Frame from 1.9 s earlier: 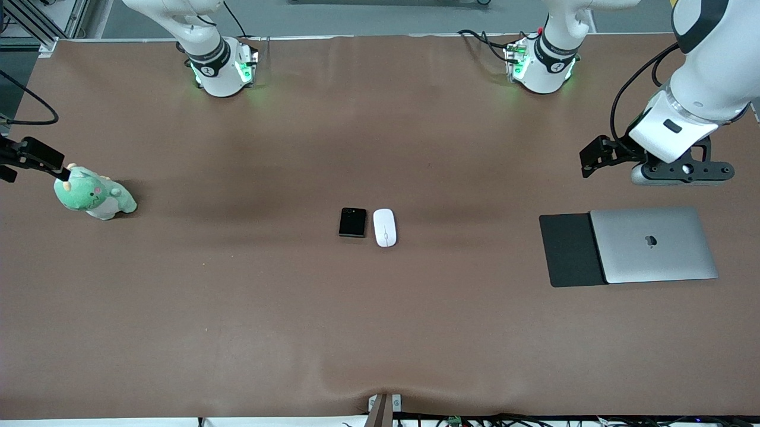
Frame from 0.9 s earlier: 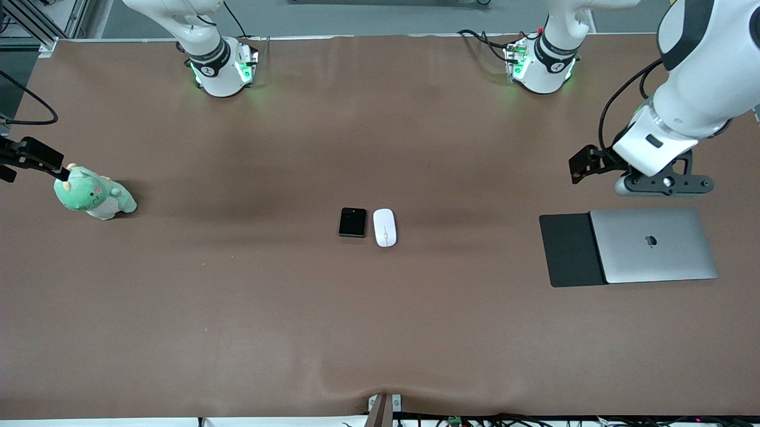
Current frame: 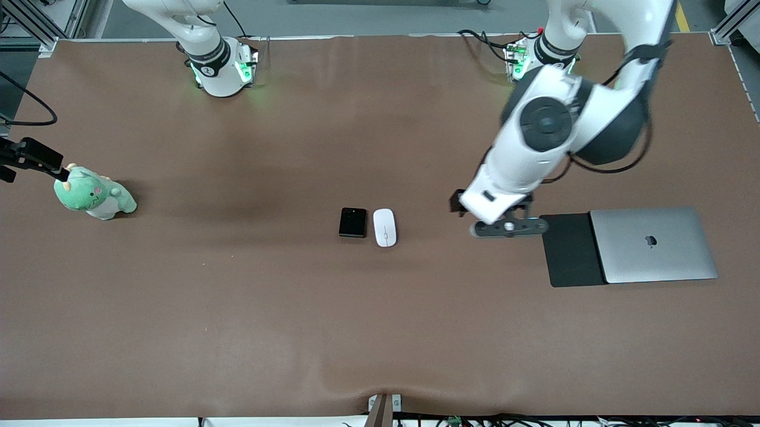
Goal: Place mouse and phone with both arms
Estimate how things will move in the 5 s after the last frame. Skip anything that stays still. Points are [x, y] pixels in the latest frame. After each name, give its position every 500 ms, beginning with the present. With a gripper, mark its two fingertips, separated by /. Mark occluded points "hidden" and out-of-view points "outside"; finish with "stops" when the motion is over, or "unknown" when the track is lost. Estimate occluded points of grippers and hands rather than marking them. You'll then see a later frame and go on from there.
white computer mouse: [385, 228] [385, 228] [385, 228] hidden hidden hidden hidden hidden hidden hidden [476, 232]
robot's left gripper: [462, 213]/[502, 211] [420, 222]/[457, 219] [395, 231]/[429, 228] [381, 238]/[413, 234] [374, 237]/[405, 232] [369, 234]/[399, 230] [368, 232]/[398, 228] [373, 233]/[393, 229] [378, 234]/[397, 230] [411, 242]/[431, 236] [462, 242]/[484, 236]
robot's right gripper: [16, 178]/[65, 177] [16, 178]/[65, 177] [15, 178]/[65, 177] [15, 178]/[65, 177] [15, 178]/[65, 177] [19, 174]/[68, 173] [17, 174]/[66, 173] [17, 174]/[66, 173] [23, 175]/[72, 174] [103, 183]/[149, 177] [190, 214]/[230, 206]

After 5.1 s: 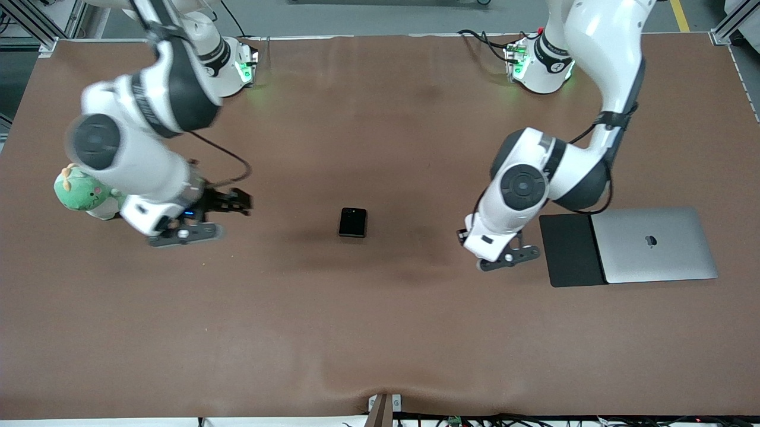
white computer mouse: [476, 232] [521, 236] [555, 242] [569, 246] stops
small black phone: [353, 222] [353, 222] [353, 222] [353, 222] [353, 222] [353, 222] [349, 223] [294, 222] [202, 218] [142, 213] [133, 207]
robot's left gripper: [469, 242]/[491, 236] [515, 247]/[538, 241] [554, 251]/[576, 247] [559, 256]/[580, 253] [554, 257]/[574, 254] [560, 255]/[580, 253] [559, 258]/[591, 256] [560, 261]/[595, 261] [562, 240]/[601, 241] [583, 215]/[627, 215] [563, 188]/[609, 189]
robot's right gripper: [206, 218]/[245, 211] [300, 218]/[335, 216] [326, 221]/[358, 221] [331, 223]/[362, 225] [333, 226]/[363, 228] [335, 225]/[364, 226] [335, 224]/[359, 228] [282, 220]/[309, 228] [187, 218]/[217, 222] [108, 213]/[137, 216] [119, 207]/[145, 208]

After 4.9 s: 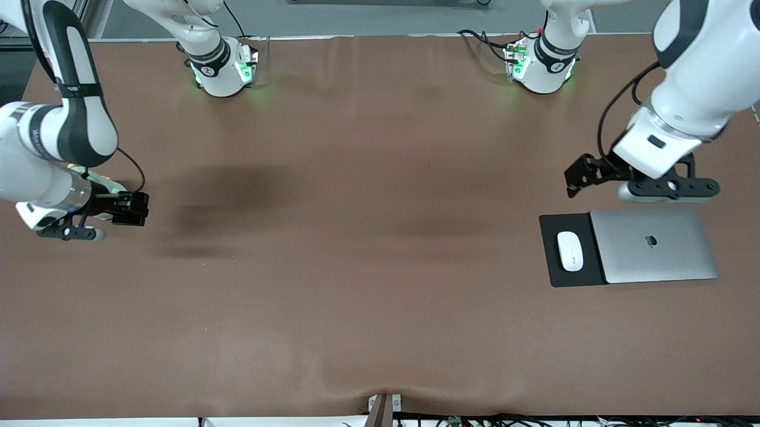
small black phone: [129, 209] [144, 200] [177, 200] stops
robot's left gripper: [572, 195]/[618, 196] [553, 175]/[600, 177] [556, 161]/[603, 163] [554, 169]/[602, 170] [551, 170]/[598, 172] [566, 174]/[610, 174] [583, 170]/[628, 170] [589, 159]/[634, 159] [590, 155]/[636, 156] [603, 154]/[649, 156] [602, 156]/[649, 158]
robot's right gripper: [116, 211]/[143, 213] [132, 202]/[157, 203] [165, 200]/[188, 204] [162, 202]/[185, 205] [162, 201]/[185, 204] [163, 202]/[187, 204] [153, 201]/[182, 202] [105, 199]/[141, 201] [54, 177]/[97, 178] [29, 167]/[75, 170] [32, 172]/[78, 174]

